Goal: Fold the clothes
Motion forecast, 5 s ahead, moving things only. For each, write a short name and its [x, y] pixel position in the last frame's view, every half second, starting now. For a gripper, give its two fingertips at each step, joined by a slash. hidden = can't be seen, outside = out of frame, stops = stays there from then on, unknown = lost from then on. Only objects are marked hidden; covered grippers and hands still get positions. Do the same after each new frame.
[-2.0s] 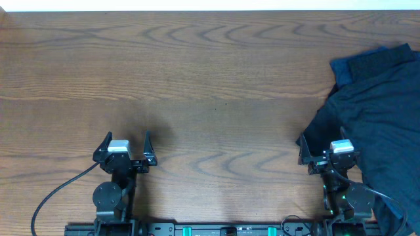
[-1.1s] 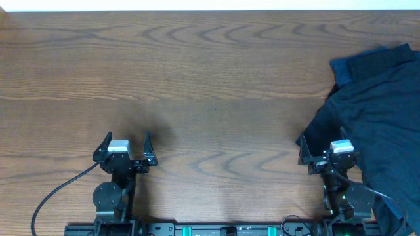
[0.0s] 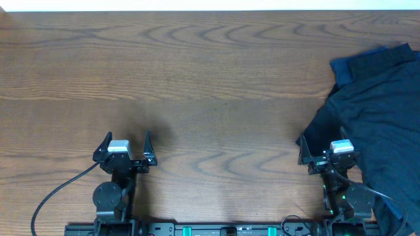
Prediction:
robot's right gripper: [303, 133]/[340, 127] [304, 133]/[341, 128] [305, 132]/[343, 128] [315, 118]/[354, 117] [303, 102]/[337, 106] [305, 119]/[321, 123] [303, 132]/[322, 138] [308, 132]/[323, 139] [310, 133]/[323, 139] [320, 136]/[320, 136] [316, 133]/[316, 133]

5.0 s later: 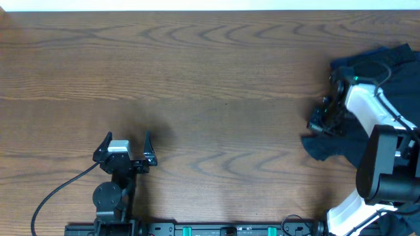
dark teal T-shirt: [382, 128] [375, 118] [348, 111] [295, 113] [270, 115] stops
robot's left gripper: [111, 135]/[145, 132] [111, 135]/[145, 132] [111, 135]/[145, 132] [111, 135]/[145, 132] [111, 135]/[145, 132] [111, 135]/[145, 132] [111, 134]/[145, 132] [129, 133]/[161, 137] [131, 120]/[163, 123] [140, 120]/[170, 125] [142, 99]/[172, 103]
robot's right gripper: [316, 133]/[316, 133] [308, 100]/[308, 100] [248, 76]/[248, 76] [178, 92]/[178, 92] [161, 105]/[166, 102] [167, 91]/[173, 88] [185, 96]/[185, 96] [185, 94]/[185, 94] [188, 98]/[188, 98] [191, 98]/[191, 98] [193, 98]/[193, 98]

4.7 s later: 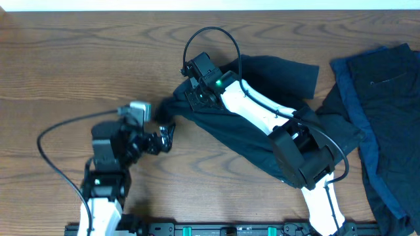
dark teal T-shirt: [269, 115] [269, 115] [269, 115] [269, 115] [268, 115] [266, 114] [266, 114] [266, 114] [265, 113] [251, 110] [247, 109]
robot's left gripper: [143, 117]/[172, 121] [143, 103]/[173, 105] [145, 104]/[172, 105] [149, 113]/[174, 112] [150, 115]/[173, 113] [154, 118]/[172, 116] [158, 107]/[168, 106] [162, 99]/[165, 99] [152, 95]/[152, 95] [130, 95]/[133, 94] [150, 84]/[152, 84]
robot's right gripper: [192, 97]/[192, 97] [193, 101]/[193, 101] [185, 91]/[185, 91] [185, 97]/[185, 97] [187, 86]/[187, 86] [190, 68]/[193, 67] [196, 67]/[210, 63] [208, 73]/[223, 69] [214, 84]/[229, 80] [218, 87]/[233, 82] [246, 76]/[263, 74]

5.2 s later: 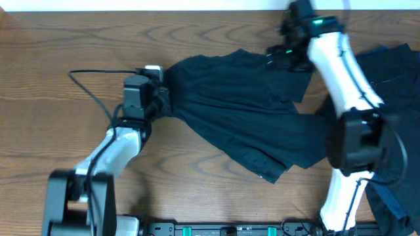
dark teal T-shirt: [247, 109] [247, 109] [235, 113] [222, 121] [219, 123] [216, 122] [200, 119] [196, 119] stops
robot's left gripper: [162, 89]/[164, 89] [161, 101]/[162, 101] [148, 118]/[149, 118] [130, 140]/[155, 124] [136, 99]/[138, 97] [155, 96]/[156, 95] [123, 99]/[124, 99] [121, 89]/[122, 88] [127, 121]/[128, 120] [131, 125]/[133, 124] [135, 125]/[137, 124]
robot's right gripper: [270, 66]/[297, 68] [299, 64]/[330, 71] [299, 64]/[330, 71] [299, 64]/[330, 71] [299, 64]/[330, 71] [299, 64]/[329, 71] [299, 64]/[329, 71] [299, 64]/[329, 71] [298, 52]/[308, 55] [228, 62]/[228, 62] [226, 69]/[226, 69]

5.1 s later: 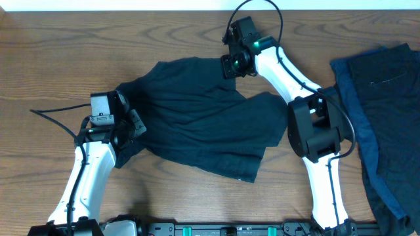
dark teal T-shirt: [196, 119] [196, 119] [196, 114] [197, 110] [198, 110] [198, 110] [198, 110] [201, 109] [204, 108] stops
robot's left gripper: [135, 125]/[137, 124] [135, 125]/[137, 124] [134, 120]/[136, 119] [135, 118]/[137, 117] [134, 109]/[135, 108] [138, 98]/[139, 98] stops
robot's right gripper: [226, 71]/[226, 71] [224, 74]/[224, 74] [216, 51]/[216, 51] [220, 44]/[226, 44] [300, 46]/[300, 46] [247, 74]/[247, 74] [230, 85]/[230, 85] [227, 63]/[227, 63] [242, 54]/[251, 54] [288, 91]/[288, 91] [294, 106]/[294, 106]

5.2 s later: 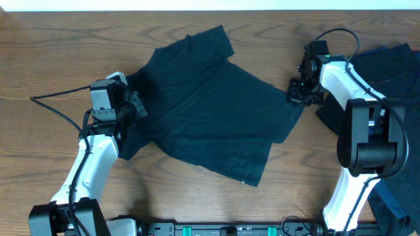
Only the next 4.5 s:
dark teal T-shirt: [206, 108] [214, 105] [221, 102] stops
robot's left gripper: [137, 100]/[138, 100] [137, 100]/[138, 100] [132, 101]/[141, 97] [124, 108]/[150, 96] [124, 108]/[150, 96] [124, 108]/[150, 96] [124, 108]/[150, 96] [124, 108]/[150, 96] [123, 106]/[149, 94] [125, 110]/[151, 98]
robot's right gripper: [296, 102]/[296, 102] [304, 80]/[304, 80] [302, 63]/[329, 71] [310, 44]/[340, 53] stops

